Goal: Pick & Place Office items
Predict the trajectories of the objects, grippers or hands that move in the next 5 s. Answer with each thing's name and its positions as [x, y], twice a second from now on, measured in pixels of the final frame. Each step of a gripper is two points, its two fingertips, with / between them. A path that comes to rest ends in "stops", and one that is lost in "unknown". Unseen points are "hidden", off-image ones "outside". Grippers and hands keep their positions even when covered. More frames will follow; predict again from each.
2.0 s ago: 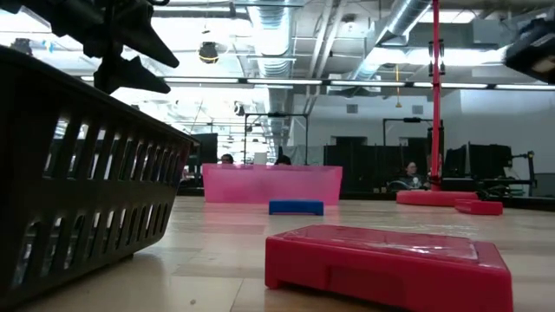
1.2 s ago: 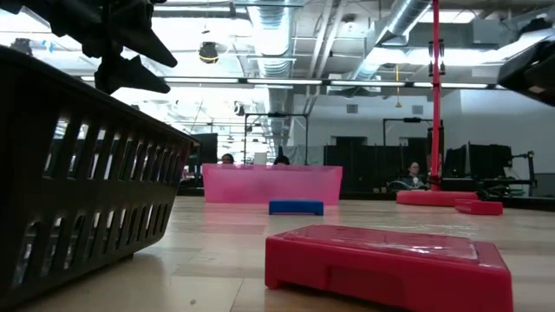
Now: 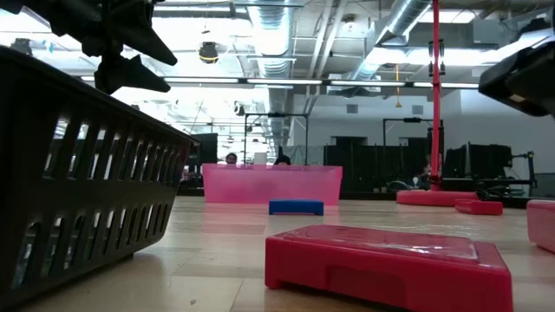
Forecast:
small red plastic box: [548, 225] [548, 225] [538, 227] [540, 228] [543, 229] [545, 230] [541, 230] [543, 219] [550, 204] hidden hidden
robot's right gripper: outside outside/[529, 177] outside/[542, 205] outside/[482, 200] outside outside outside/[513, 164] outside/[548, 186] outside outside outside

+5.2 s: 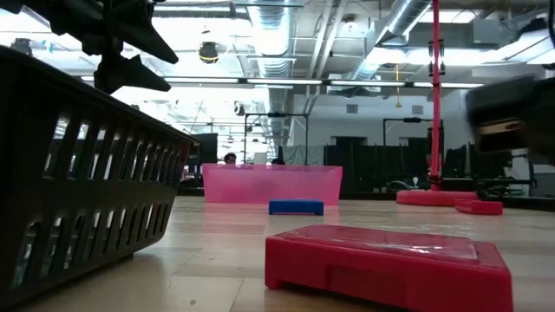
small red plastic box: hidden hidden hidden hidden hidden hidden hidden [410, 87] [303, 107] [296, 146] [306, 163]
robot's left gripper: [170, 88]/[176, 64] [169, 88]/[175, 63] [169, 88]/[174, 63] [168, 87]/[173, 62] [168, 87]/[173, 62] [170, 88]/[175, 64] [171, 87]/[175, 62] [171, 87]/[176, 63] [175, 86]/[182, 62] [188, 79]/[197, 56] [190, 77]/[199, 53]
robot's right gripper: outside outside outside outside outside outside outside [364, 89]/[359, 93] [289, 108]/[296, 111] [287, 152]/[296, 153] [298, 167]/[307, 168]

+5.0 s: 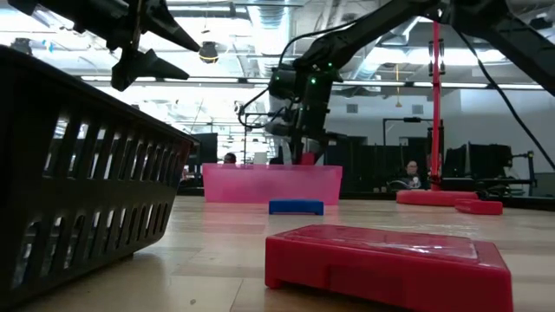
small red plastic box: [306, 163] [313, 165] [314, 169] [309, 186] [308, 190] [313, 191] stops
pink plastic bin: [272, 184] [272, 184] [272, 184] [272, 184] [272, 184] [282, 184] [284, 184] [284, 184] [284, 184] [286, 184] [291, 184]
robot's left gripper: [190, 77]/[199, 53] [190, 77]/[198, 53] [190, 77]/[198, 53] [190, 77]/[198, 53] [186, 82]/[195, 59] [175, 94]/[183, 72] [177, 92]/[185, 69] [180, 88]/[189, 63] stops
robot's right gripper: [298, 167]/[307, 168] [304, 169]/[313, 171] [304, 170]/[313, 171] [294, 168]/[309, 170] [310, 172]/[325, 173] [342, 155]/[352, 159] [358, 127]/[375, 135] [312, 156]/[321, 159] [296, 177]/[297, 177] [300, 181]/[300, 181] [303, 177]/[303, 177]

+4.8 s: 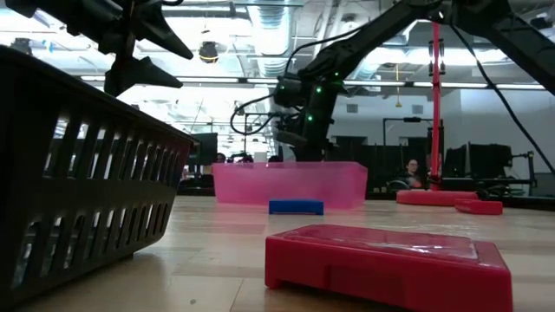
small red plastic box: [316, 191] [317, 190] [317, 190] [317, 190] [309, 190] stops
pink plastic bin: [290, 184] [293, 184] [293, 185] [293, 185] [284, 184] [275, 184] [275, 184] [275, 184] [277, 184] stops
robot's left gripper: [183, 85]/[192, 61] [183, 85]/[192, 61] [183, 85]/[192, 61] [183, 85]/[193, 61] [188, 79]/[197, 53] [189, 76]/[197, 53] [190, 76]/[198, 54] [191, 73]/[198, 50] stops
robot's right gripper: [302, 178]/[302, 178] [301, 177]/[301, 177] [308, 127]/[308, 127] [374, 154]/[374, 154] [359, 187]/[359, 187] [358, 167]/[358, 167] [328, 127]/[328, 127] [313, 177]/[313, 177] [312, 174]/[312, 174] [308, 168]/[308, 168] [283, 136]/[283, 136]

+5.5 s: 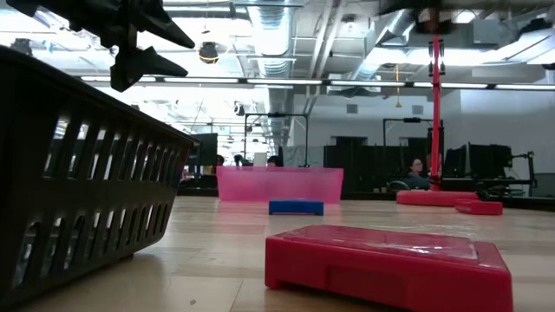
robot's left gripper: [188, 73]/[193, 49] [188, 70]/[192, 46] [189, 64]/[192, 38] [189, 64]/[191, 38] [195, 48]/[197, 18] [206, 26]/outside [207, 23]/outside [208, 22]/outside [207, 21]/outside [203, 14]/outside [190, 77]/[199, 56]
robot's right gripper: outside/[373, 10] outside outside outside outside outside outside outside outside outside/[332, 28] outside/[219, 13]

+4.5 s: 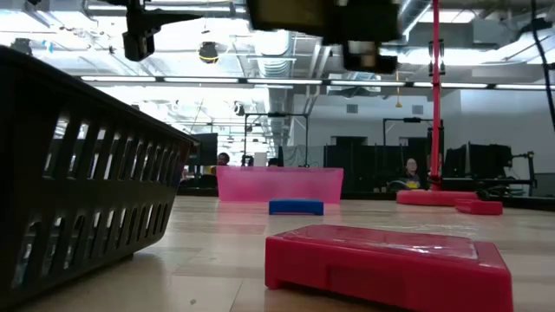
robot's left gripper: [203, 14]/outside [190, 77]/[199, 56] [191, 87]/[202, 69] [191, 87]/[202, 69] [192, 86]/[201, 68] [186, 89]/[195, 70] [122, 97]/[115, 70] outside outside outside outside
robot's right gripper: outside/[332, 28] outside/[219, 13] outside/[77, 45] outside/[172, 73] [443, 95]/[429, 119] outside [501, 92]/[531, 120] [462, 66]/[495, 98] [455, 66]/[487, 97] [467, 53]/[497, 89] [469, 49]/[497, 86]

